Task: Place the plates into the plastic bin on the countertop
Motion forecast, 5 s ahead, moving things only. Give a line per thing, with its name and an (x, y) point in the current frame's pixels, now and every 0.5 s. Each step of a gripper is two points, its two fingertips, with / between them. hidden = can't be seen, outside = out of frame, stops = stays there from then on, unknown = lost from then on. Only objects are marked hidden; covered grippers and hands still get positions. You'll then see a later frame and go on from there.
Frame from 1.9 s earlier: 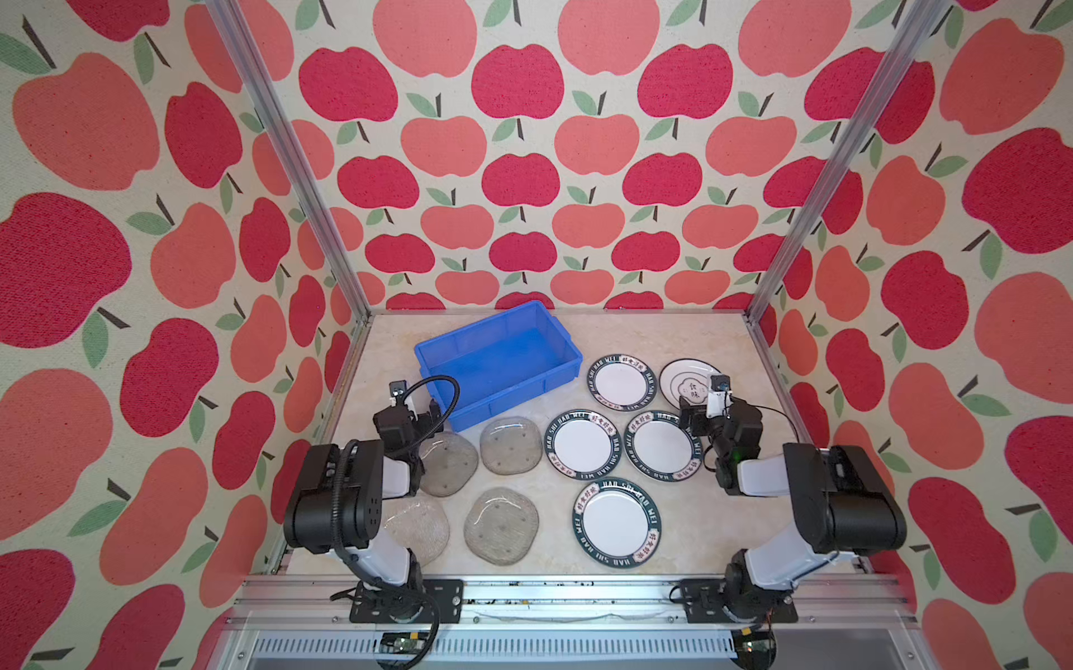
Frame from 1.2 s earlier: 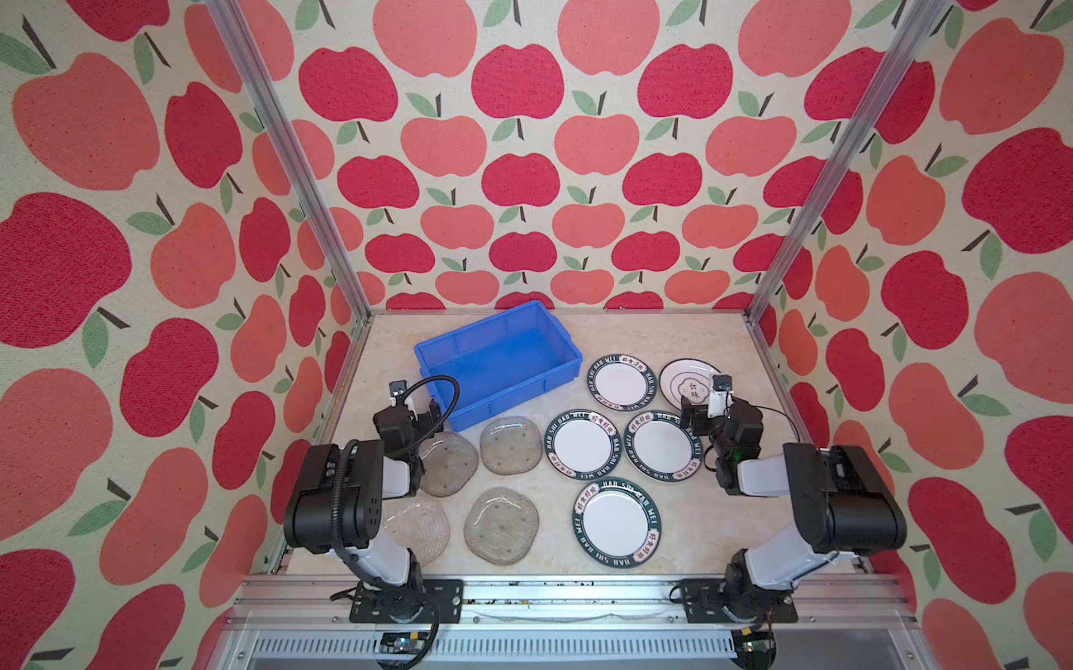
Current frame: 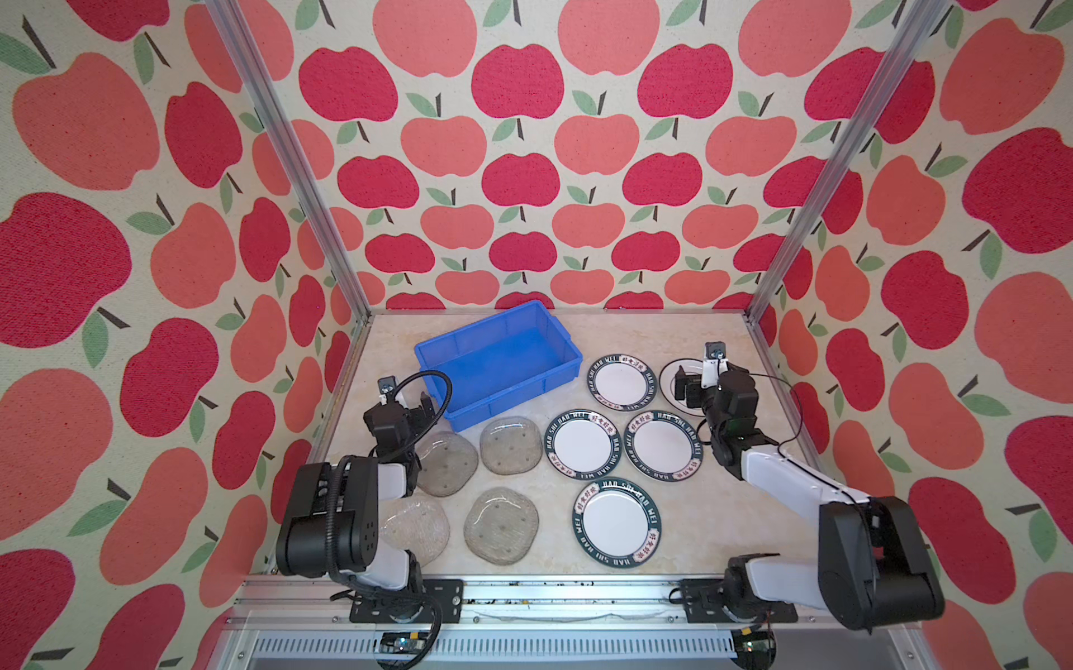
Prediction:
clear glass plate: (501, 526) (501, 526) (501, 526) (501, 526) (501, 526) (501, 529) (513, 492) (531, 459) (529, 447) (528, 423) (529, 384)
left gripper: (427, 400)/(433, 415) (404, 379)/(411, 397) (471, 431)/(469, 455) (493, 457)/(490, 481) (488, 457)/(486, 482) (488, 457)/(486, 482) (493, 446)/(491, 472) (498, 441)/(493, 466) (498, 443)/(494, 458) (499, 425)/(495, 434) (500, 383)/(497, 392)
right gripper: (677, 377)/(677, 397) (612, 384)/(620, 409) (560, 461)/(574, 475) (538, 506)/(547, 516) (530, 506)/(536, 514) (531, 511)/(535, 516) (543, 472)/(547, 477) (563, 444)/(567, 449) (561, 433)/(564, 439) (565, 416)/(570, 424) (577, 392)/(584, 403)

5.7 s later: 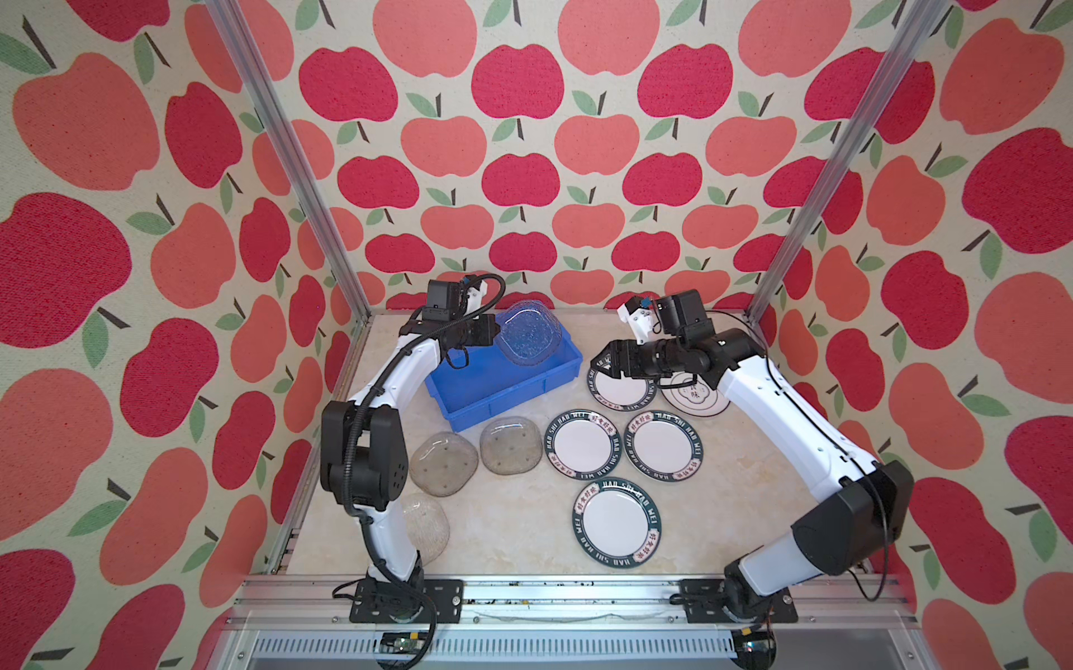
clear glass plate: (530, 333) (533, 345) (534, 353) stops
left gripper: (501, 328)/(500, 335) (508, 336)/(506, 341) (511, 340)/(509, 346) (511, 338)/(509, 347) (510, 337)/(508, 349) (511, 334)/(509, 348) (527, 342)/(523, 359) (578, 442)/(571, 458) (590, 487)/(581, 501) (596, 502)/(586, 516) (597, 506)/(587, 519)
right gripper: (592, 360)/(604, 375) (592, 363)/(604, 377) (593, 370)/(604, 383) (596, 382)/(607, 395) (599, 395)/(609, 407) (609, 417)/(619, 429) (640, 469)/(648, 483) (649, 501)/(656, 515) (638, 511)/(645, 522) (634, 516)/(641, 527) (635, 522)/(641, 530)

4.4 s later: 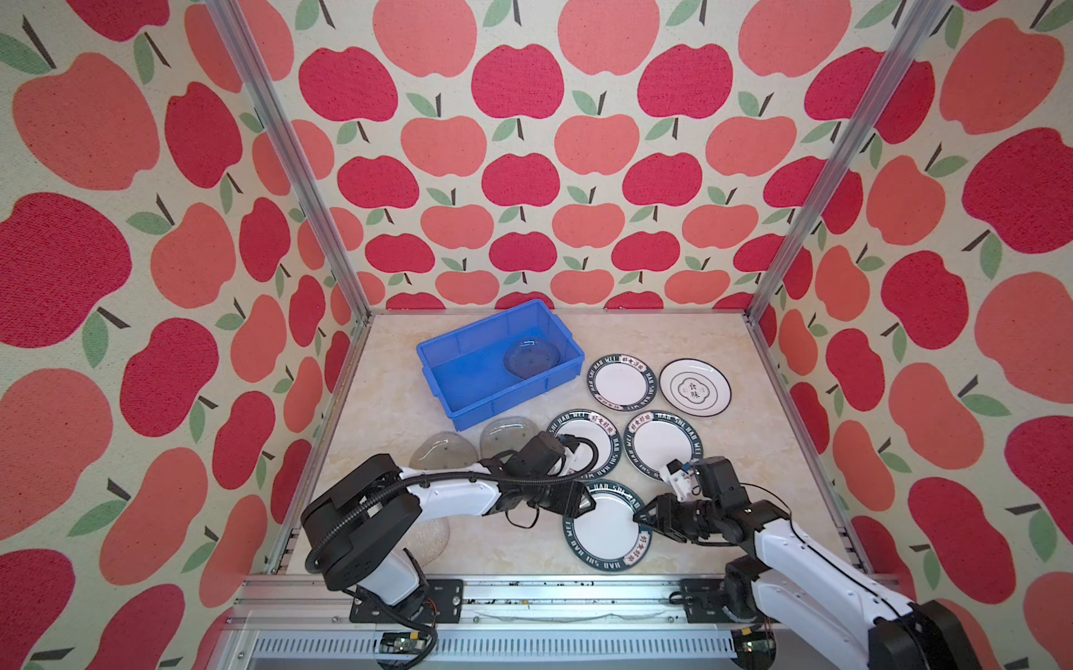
green-rimmed white plate: (607, 526) (604, 526) (602, 524) (603, 461) (557, 358) (519, 334) (479, 341) (473, 361) (470, 373) stops
left gripper: (595, 501)/(585, 514) (597, 506)/(587, 519) (599, 508)/(587, 519) (559, 425)/(548, 446) (476, 382)/(474, 404) (454, 380)/(452, 399) (451, 379)/(449, 397) (454, 379)/(452, 397) (456, 379)/(453, 397) (458, 379)/(454, 397) (469, 379)/(464, 397)
right gripper: (634, 514)/(640, 526) (635, 523)/(642, 531) (635, 521)/(639, 526) (639, 456)/(643, 462) (590, 353)/(593, 358) (546, 329)/(549, 334) (507, 336)/(511, 341) (499, 353)/(502, 358) (495, 361)/(498, 366) stops

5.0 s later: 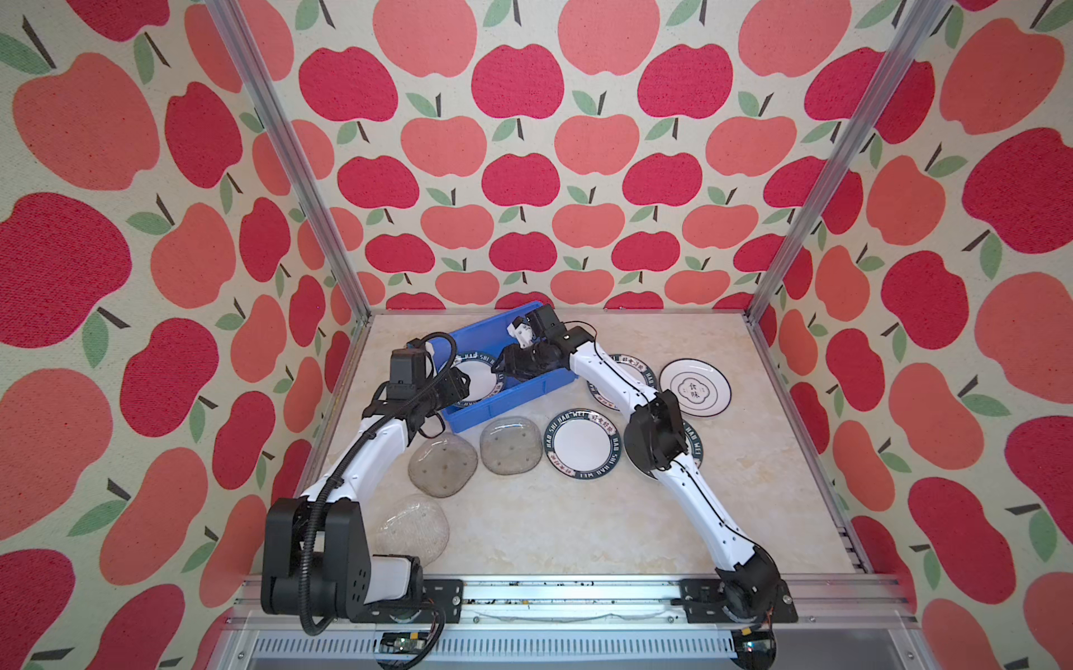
left gripper: (469, 379)/(464, 397) (493, 373)/(488, 391) (487, 416)/(485, 436) (481, 435)/(480, 457) stops
right gripper: (491, 363)/(500, 374) (539, 324)/(550, 337) (551, 389)/(563, 402) (541, 407)/(553, 418) (535, 414)/(545, 424) (532, 419)/(540, 429) (529, 420)/(537, 429) stops

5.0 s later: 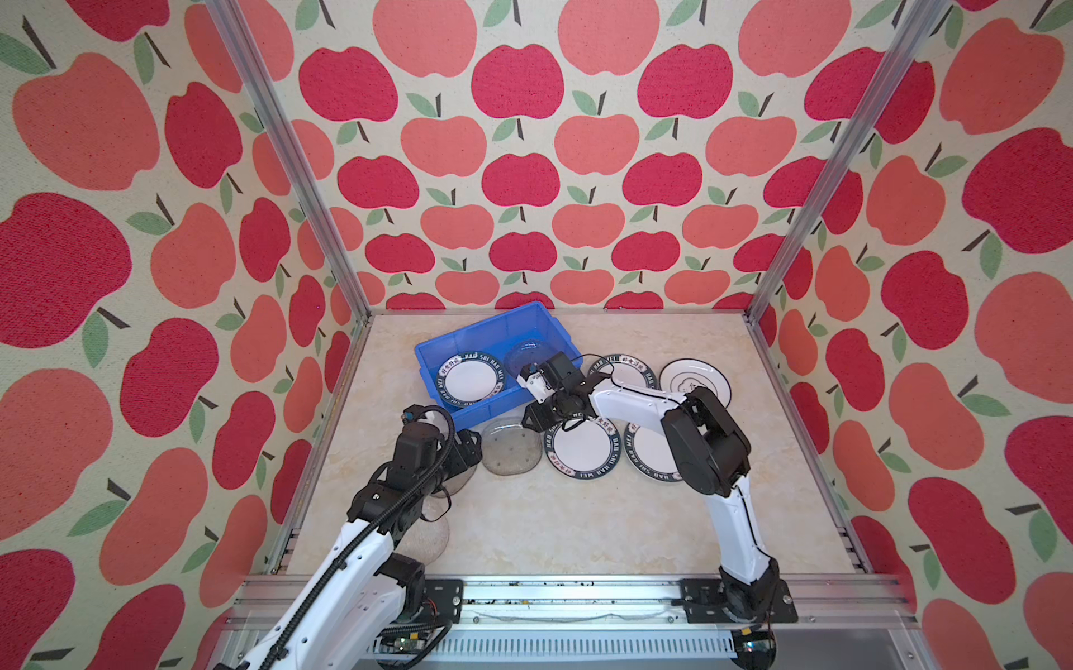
left gripper: (480, 434)/(481, 457) (481, 436)/(483, 459) (495, 455)/(494, 474) (501, 465)/(501, 482) (501, 457)/(500, 476) (506, 459)/(503, 475) (506, 464)/(503, 471) (506, 464)/(503, 471) (501, 462)/(500, 469) (498, 461)/(496, 467) (500, 452)/(498, 459)
right gripper: (521, 420)/(533, 430) (534, 422)/(546, 434) (543, 435)/(555, 448) (546, 435)/(558, 448) (548, 429)/(560, 442) (552, 429)/(563, 442) (552, 429)/(563, 442) (552, 429)/(563, 442) (550, 427)/(562, 441) (545, 419)/(558, 434) (536, 420)/(552, 435)

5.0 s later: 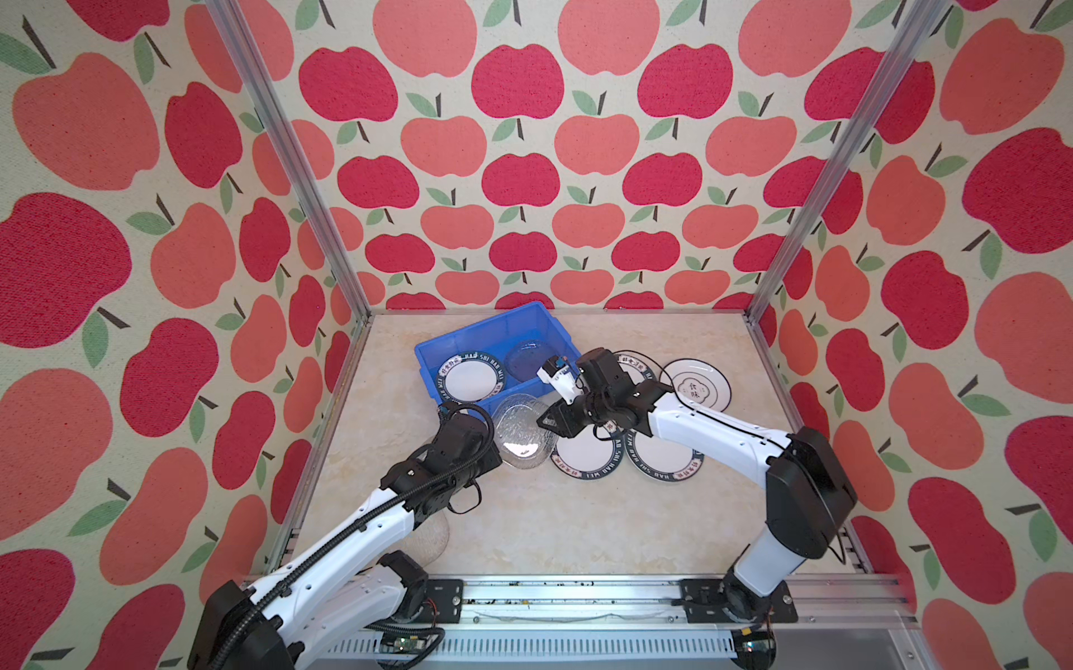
clear glass plate: (523, 432) (521, 434) (523, 435) (523, 434) (482, 373) (500, 359) (528, 353) (536, 355) stops
left gripper: (500, 452)/(498, 459) (495, 452)/(493, 459) (495, 454)/(493, 460) (492, 448)/(490, 464) (462, 427)/(465, 445) (456, 419)/(460, 437) (453, 413)/(458, 430) (453, 407)/(459, 424) (454, 401)/(461, 418) (452, 394)/(457, 412) (488, 412)/(488, 434)
right gripper: (536, 420)/(552, 435) (535, 424)/(550, 437) (544, 410)/(554, 424) (545, 412)/(551, 419) (513, 355)/(517, 362) (526, 344)/(530, 351) (547, 341)/(552, 347) (547, 340)/(555, 349) (541, 340)/(552, 353) (541, 335)/(553, 349) (536, 370)/(552, 387)

